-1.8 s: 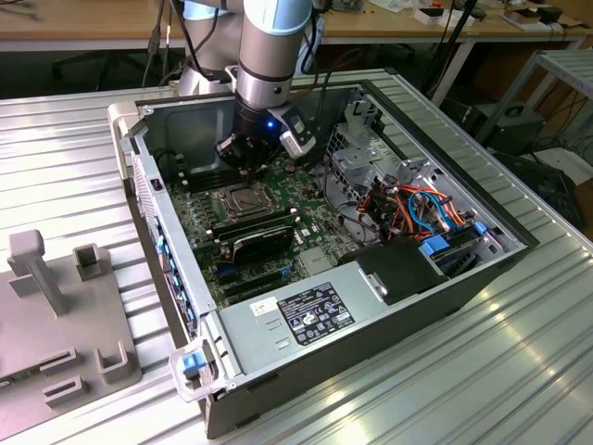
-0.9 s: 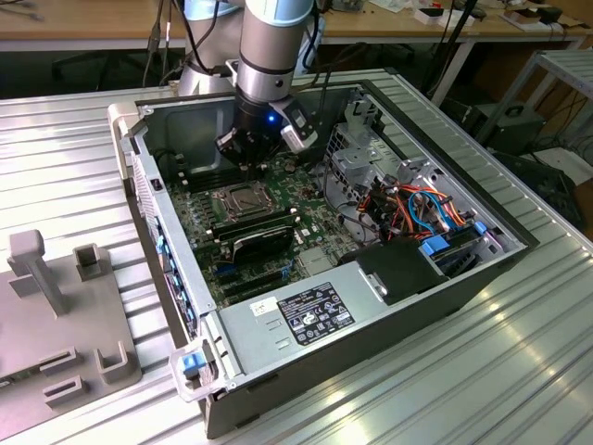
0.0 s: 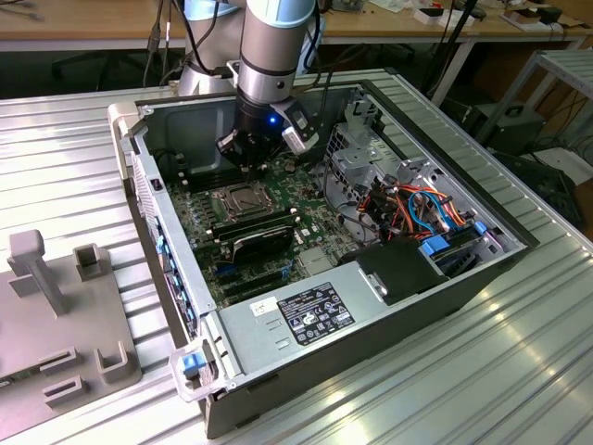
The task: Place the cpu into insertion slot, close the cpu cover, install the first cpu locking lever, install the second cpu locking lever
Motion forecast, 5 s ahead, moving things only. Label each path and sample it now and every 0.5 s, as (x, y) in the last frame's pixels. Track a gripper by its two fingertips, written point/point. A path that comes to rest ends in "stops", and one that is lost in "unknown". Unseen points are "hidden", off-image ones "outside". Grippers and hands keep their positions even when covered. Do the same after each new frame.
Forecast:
gripper: (250, 176)/(250, 177) (250, 177)/(250, 177) (250, 176)/(250, 176) (251, 176)/(250, 176) (251, 176)/(250, 176) (251, 178)/(251, 178) (252, 179)/(252, 179) (253, 182)/(253, 182) (257, 183)/(257, 183) (261, 183)/(261, 183) (262, 184)/(262, 184)

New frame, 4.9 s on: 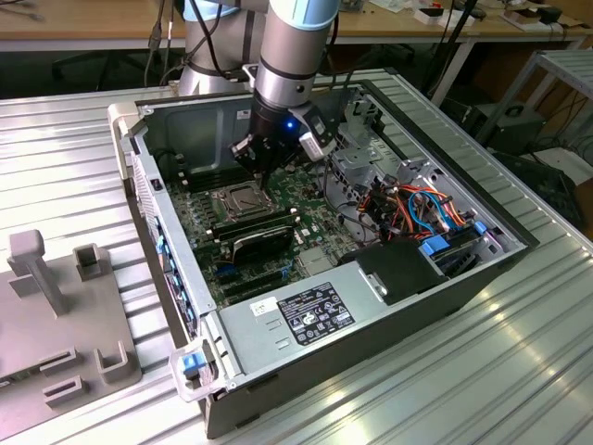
gripper: (262, 183)/(262, 183) (263, 185)/(263, 185) (265, 188)/(265, 188) (266, 188)/(266, 188) (268, 187)/(267, 187) (271, 192)/(271, 192) (274, 198)/(274, 198) (268, 200)/(267, 200) (264, 201)/(264, 201) stops

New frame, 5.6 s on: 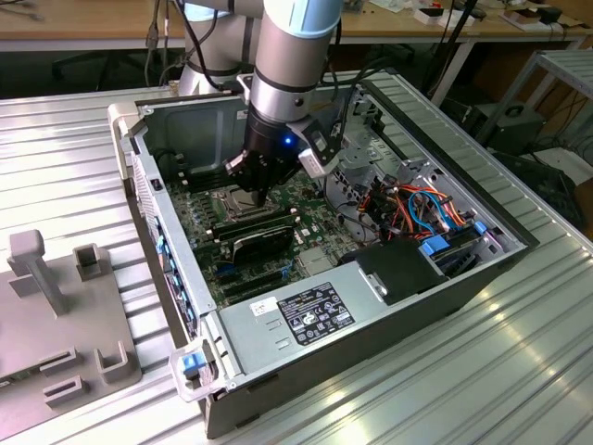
gripper: (259, 201)/(258, 201) (254, 202)/(253, 202) (249, 205)/(249, 205) (246, 207)/(246, 207) (238, 209)/(238, 209) (234, 212)/(234, 212) stops

